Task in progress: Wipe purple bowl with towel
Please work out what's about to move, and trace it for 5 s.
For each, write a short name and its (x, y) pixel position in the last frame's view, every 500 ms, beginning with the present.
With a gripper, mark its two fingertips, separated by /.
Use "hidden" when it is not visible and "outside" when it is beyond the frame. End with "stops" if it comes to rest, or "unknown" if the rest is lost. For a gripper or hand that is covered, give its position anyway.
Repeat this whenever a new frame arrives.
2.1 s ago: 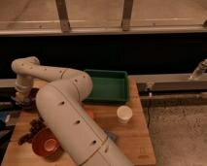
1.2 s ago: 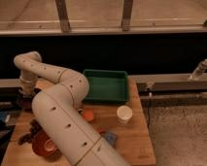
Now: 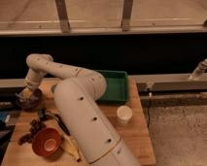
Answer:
blue-gray towel: (25, 98) (26, 94) (21, 95) (23, 97) (30, 96) (30, 94) (26, 93) (24, 98) (29, 94) (27, 92) (20, 96)
robot's right gripper: (26, 98)/(27, 97) (28, 95)/(29, 94) (23, 94)/(23, 94) (23, 98)/(24, 97) (33, 96)/(33, 95) (31, 93)/(32, 92) (27, 93)/(27, 92) (27, 98)/(27, 97) (34, 94)/(35, 93) (28, 91)/(28, 90) (20, 96)/(20, 95)

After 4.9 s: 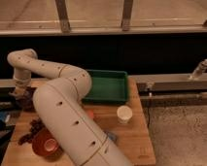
blue-gray towel: (19, 96) (23, 100) (31, 94) (26, 90) (26, 89) (28, 88) (28, 84) (19, 86) (14, 91) (21, 90) (29, 89)
robot's right gripper: (21, 95)/(21, 94) (25, 100)/(26, 99) (33, 95)/(34, 94) (29, 89)/(29, 88) (24, 91)/(24, 90) (33, 88)/(33, 87) (29, 85)/(30, 84) (20, 87)/(20, 86) (14, 93)/(15, 92) (25, 96)/(25, 95) (30, 91)/(30, 90)

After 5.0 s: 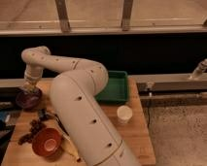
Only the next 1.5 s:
blue-gray towel: (29, 89) (21, 91) (20, 98) (30, 96)
robot's right gripper: (30, 91)/(30, 90) (23, 92)/(23, 91) (22, 98)/(22, 97) (32, 95)/(33, 94)

